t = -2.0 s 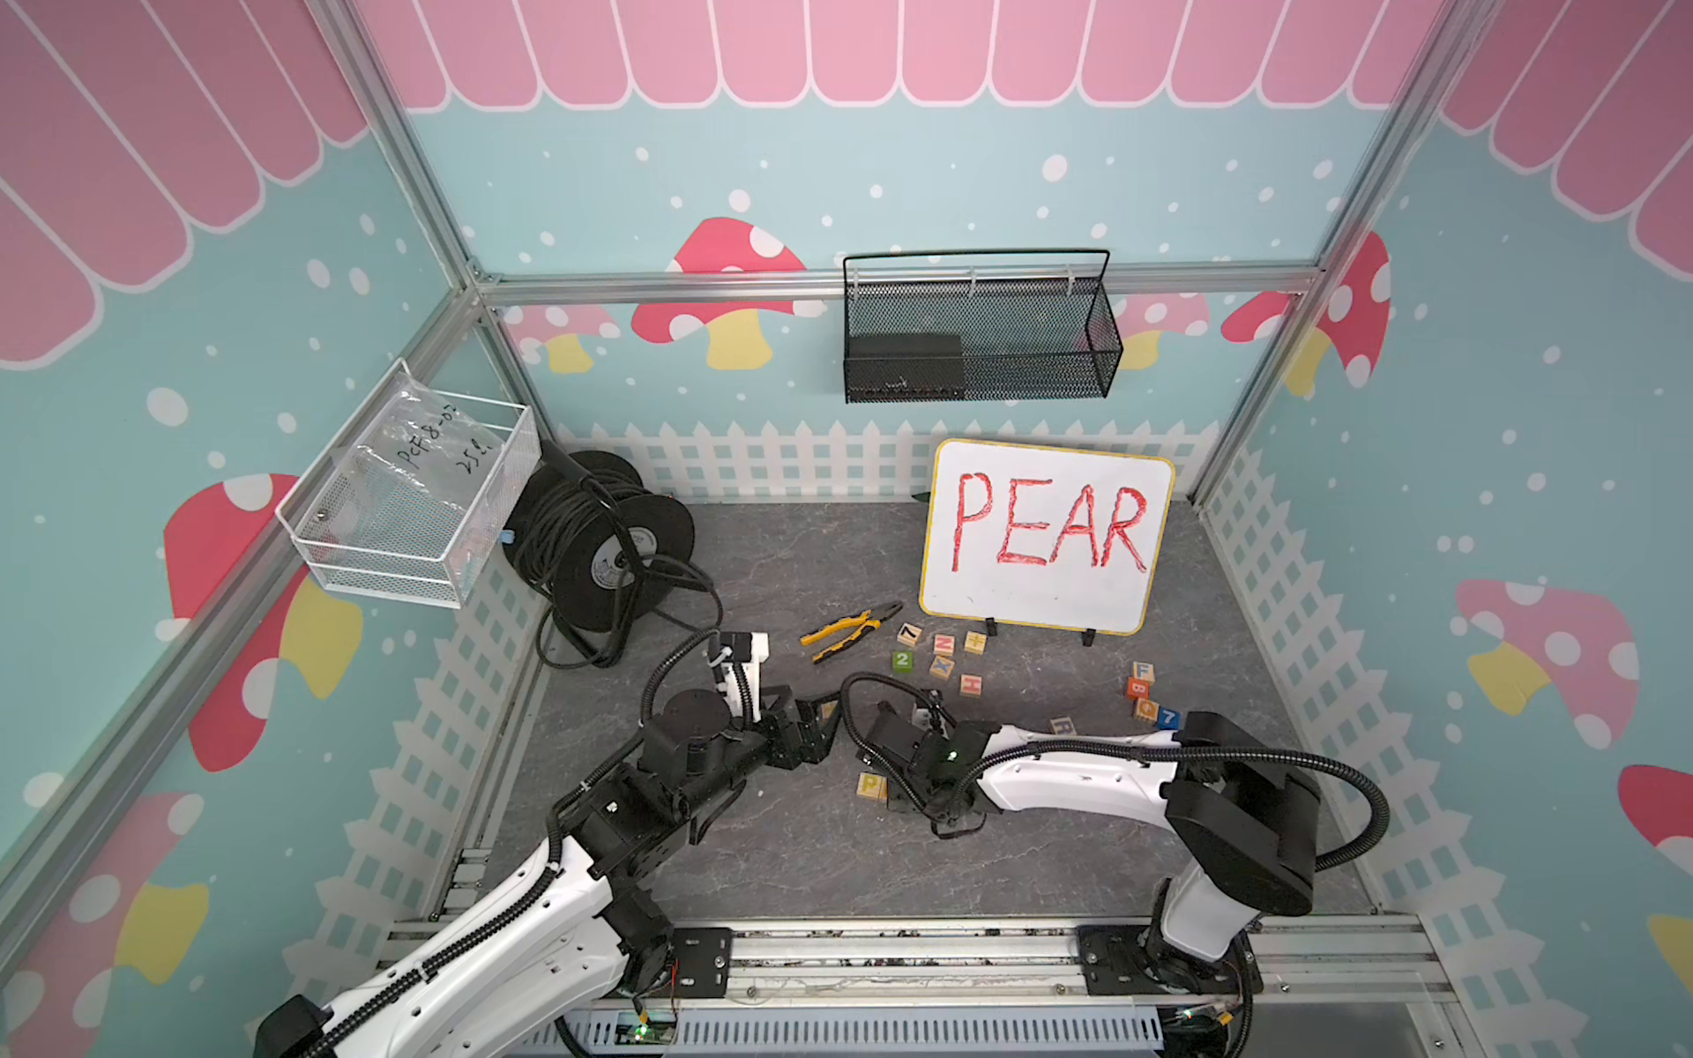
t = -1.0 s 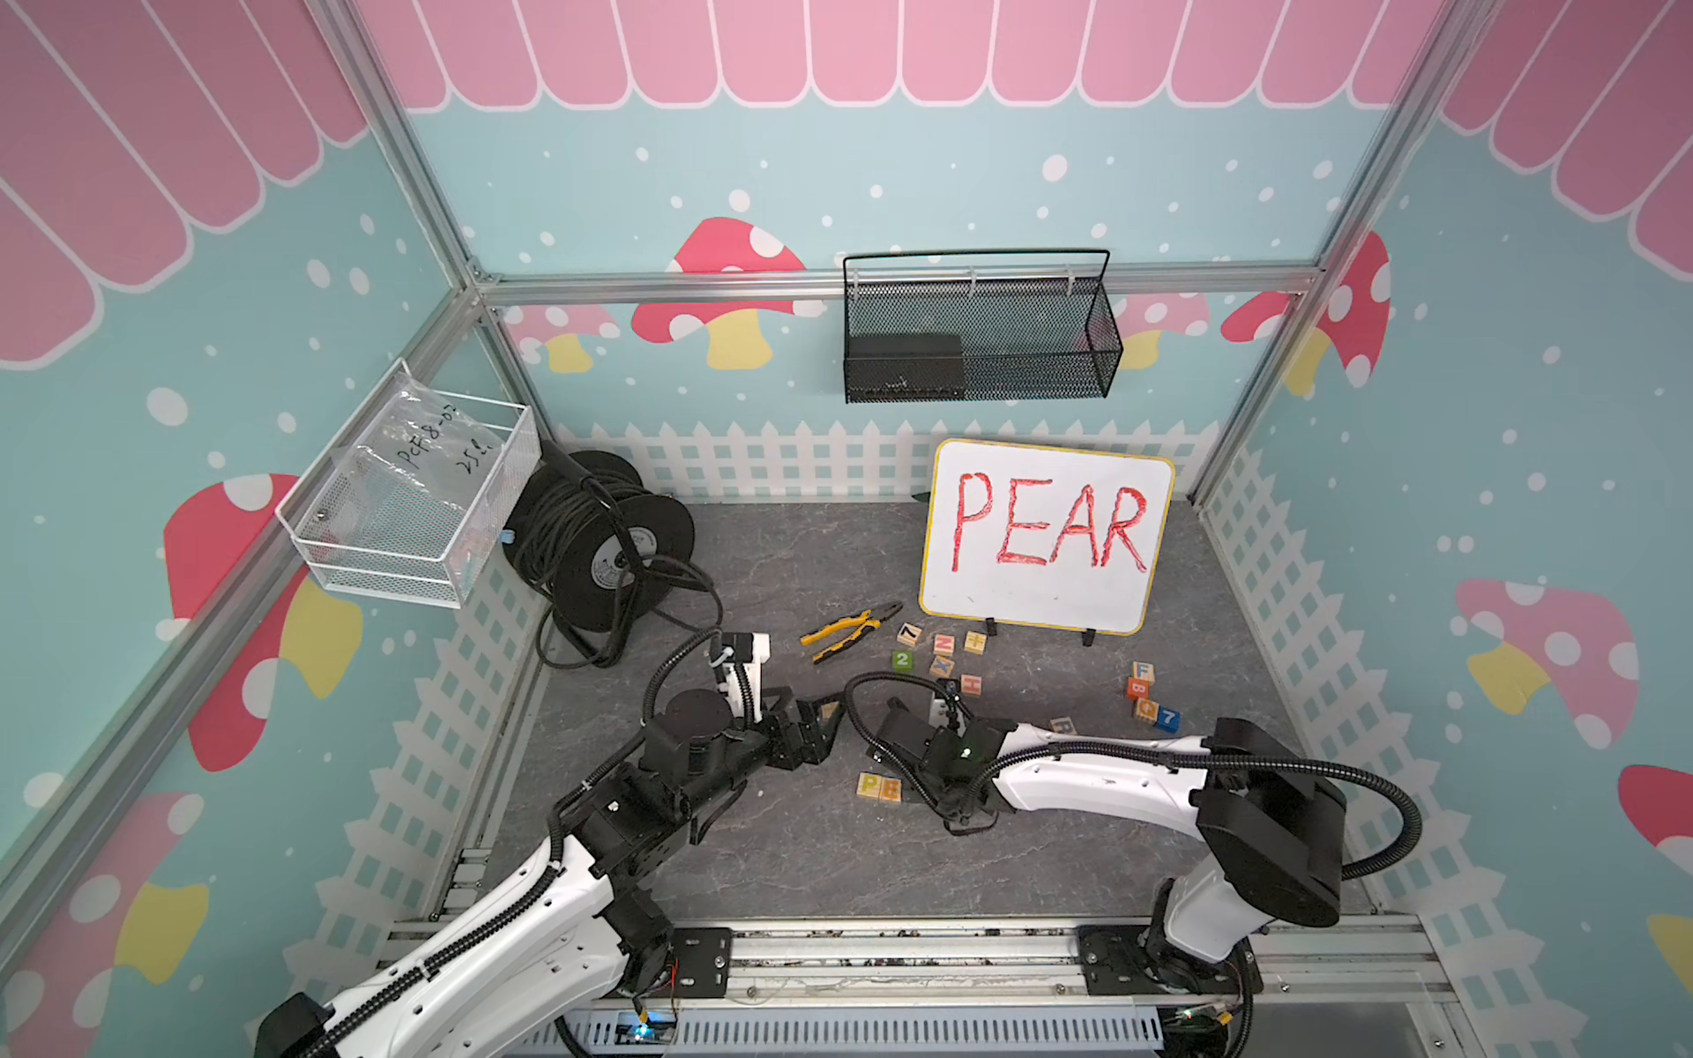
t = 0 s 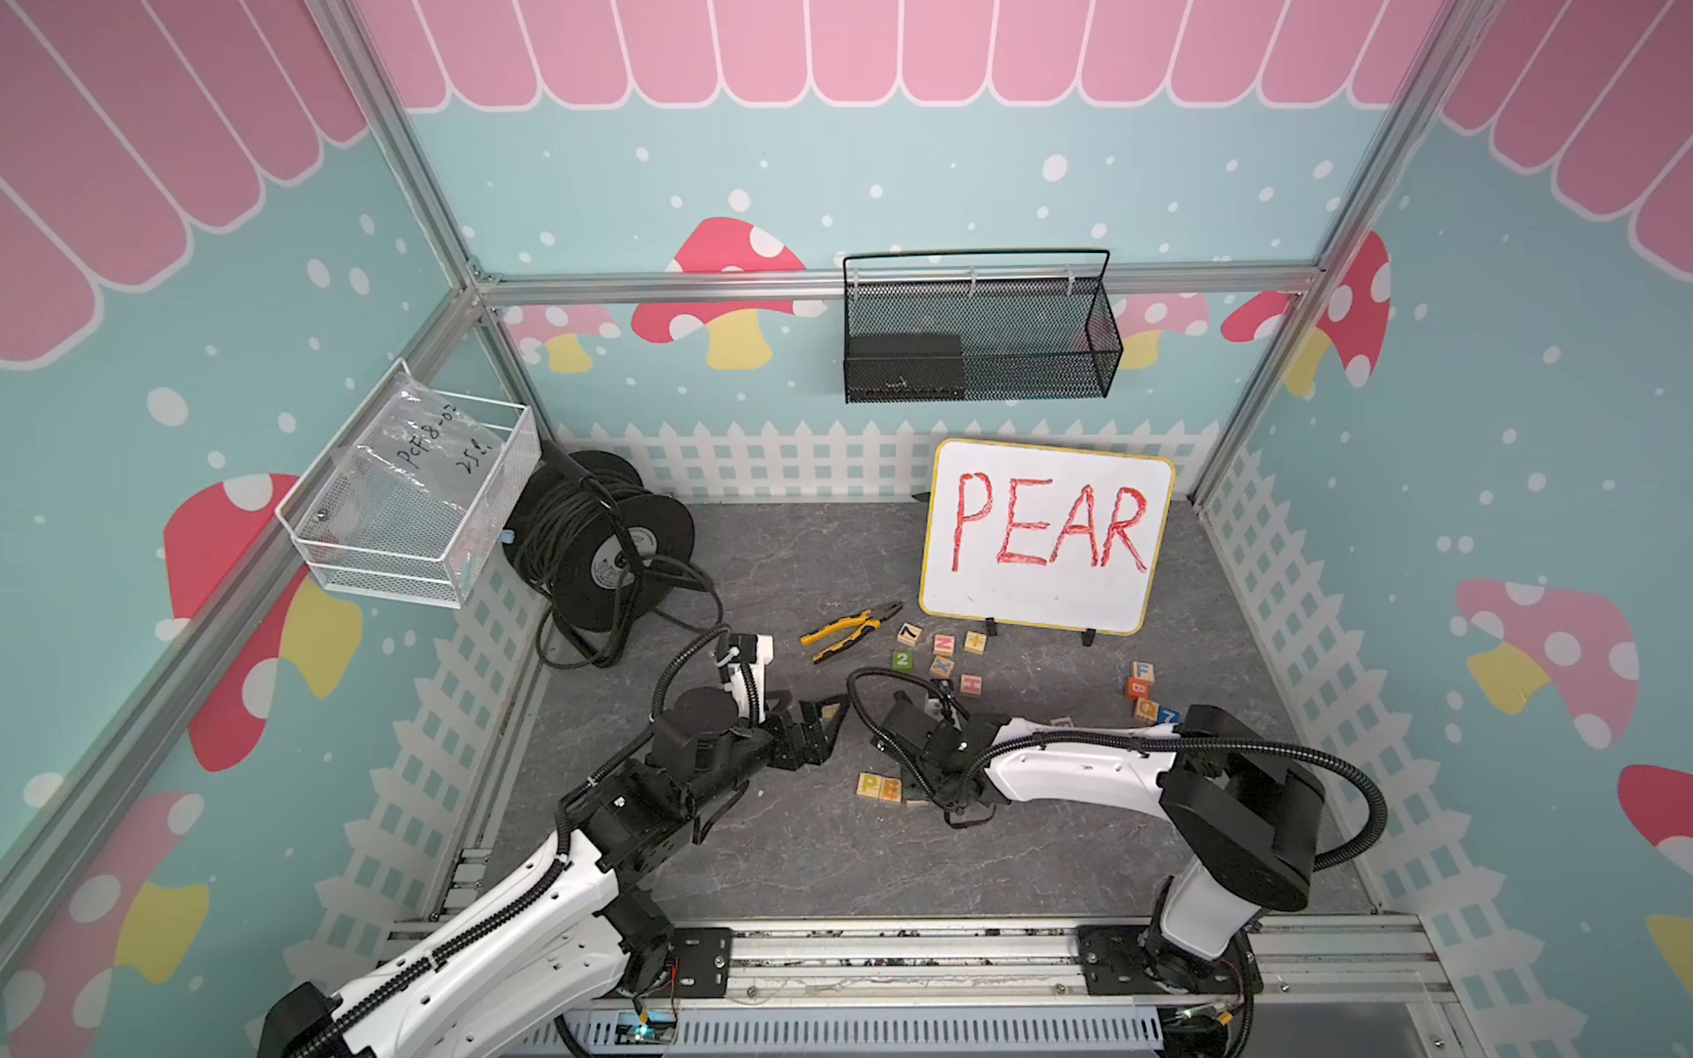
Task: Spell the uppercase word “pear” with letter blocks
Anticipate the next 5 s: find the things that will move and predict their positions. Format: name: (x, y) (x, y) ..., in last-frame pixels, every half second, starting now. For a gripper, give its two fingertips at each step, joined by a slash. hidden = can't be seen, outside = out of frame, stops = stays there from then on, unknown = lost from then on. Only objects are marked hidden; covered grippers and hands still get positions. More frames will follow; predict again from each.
left gripper: (846, 709)/(833, 693) (849, 709)/(839, 693) (849, 709)/(839, 693) (849, 709)/(839, 693) (852, 709)/(839, 693) (860, 709)/(852, 690) (878, 701)/(876, 682) stops
right gripper: (910, 796)/(918, 775) (913, 783)/(923, 762) (924, 798)/(931, 779) (923, 804)/(928, 786) (920, 804)/(926, 786) (950, 741)/(966, 719) (1021, 714)/(1045, 696) (1040, 725)/(1067, 712) stops

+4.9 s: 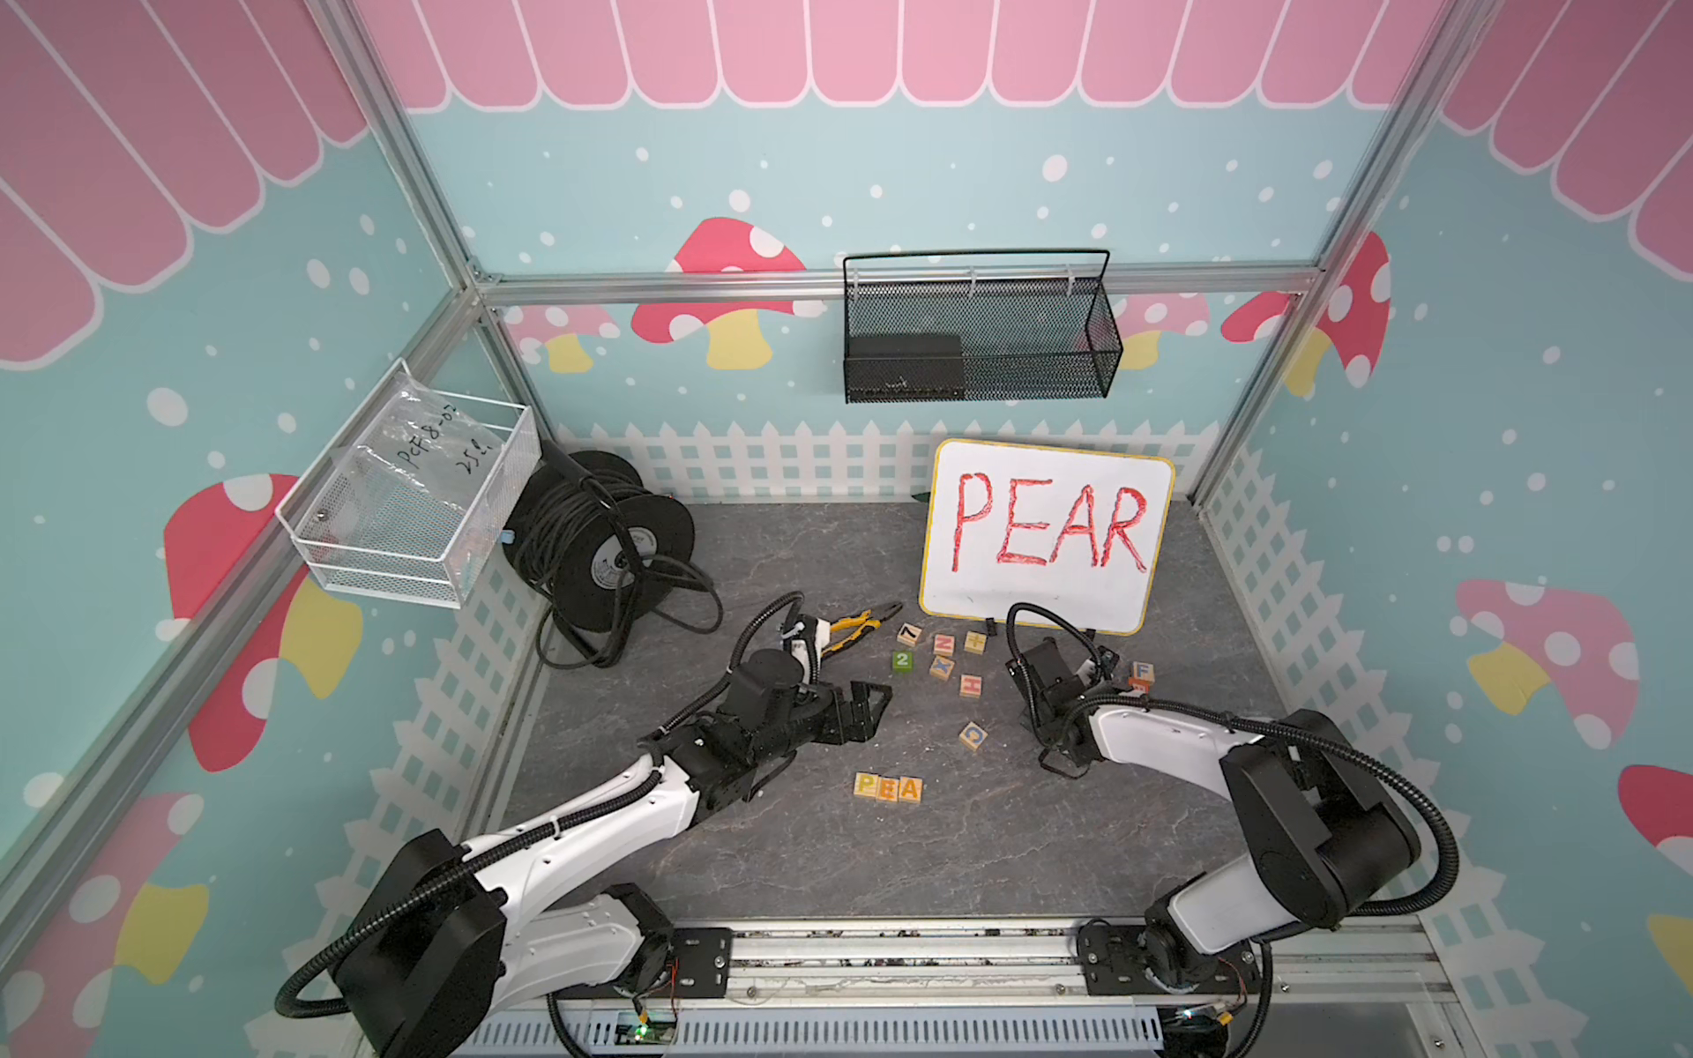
left gripper: (889, 704)/(889, 685) (889, 704)/(889, 685) (886, 701)/(884, 683) (863, 699)/(856, 682) stops
right gripper: (1048, 738)/(1071, 725) (1042, 730)/(1066, 717) (986, 739)/(1008, 721) (935, 780)/(950, 759) (928, 797)/(942, 776) (928, 801)/(942, 778) (928, 800)/(942, 776) (948, 799)/(958, 779) (957, 801)/(962, 783) (949, 800)/(953, 782) (942, 799)/(945, 781)

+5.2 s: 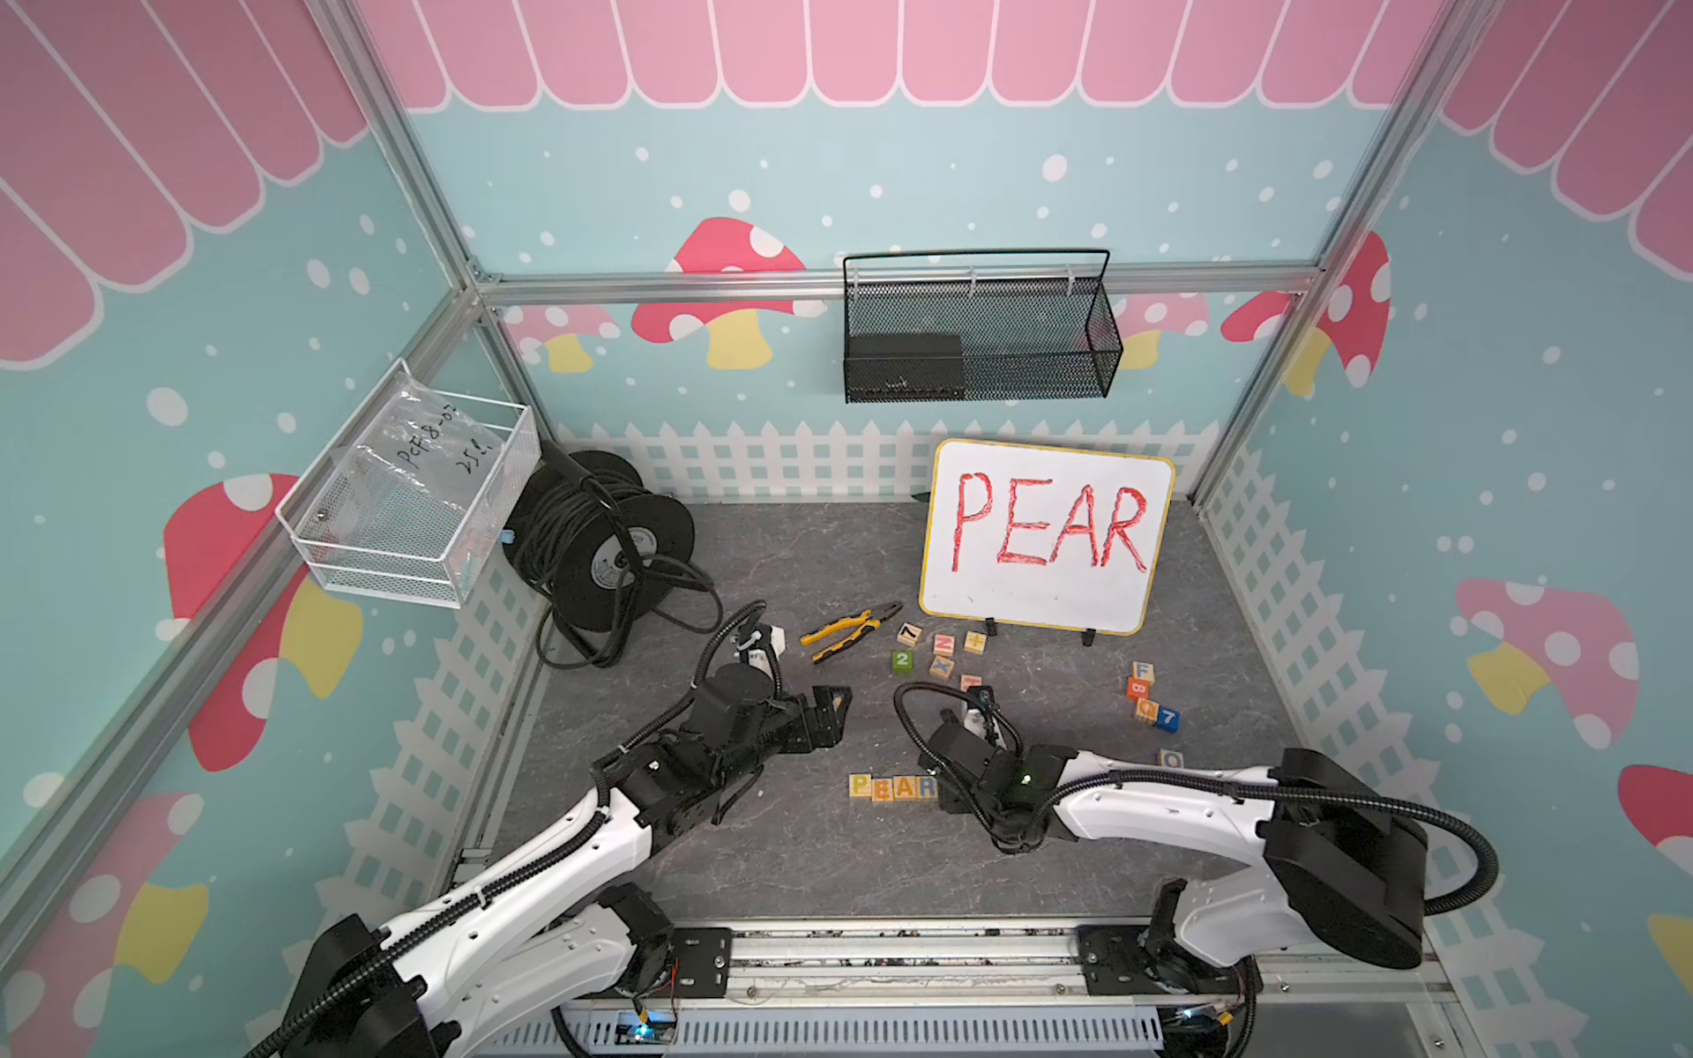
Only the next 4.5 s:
left gripper: (852, 701)/(844, 685) (831, 675)/(820, 657) (774, 645)/(748, 622) (706, 658)/(667, 641) (711, 646)/(654, 635) (712, 630)/(651, 622) stops
right gripper: (939, 799)/(942, 780) (980, 732)/(997, 714) (1056, 681)/(1092, 664) (1078, 670)/(1125, 661) (1102, 669)/(1164, 664) (1111, 659)/(1190, 661) (1104, 658)/(1180, 654) stops

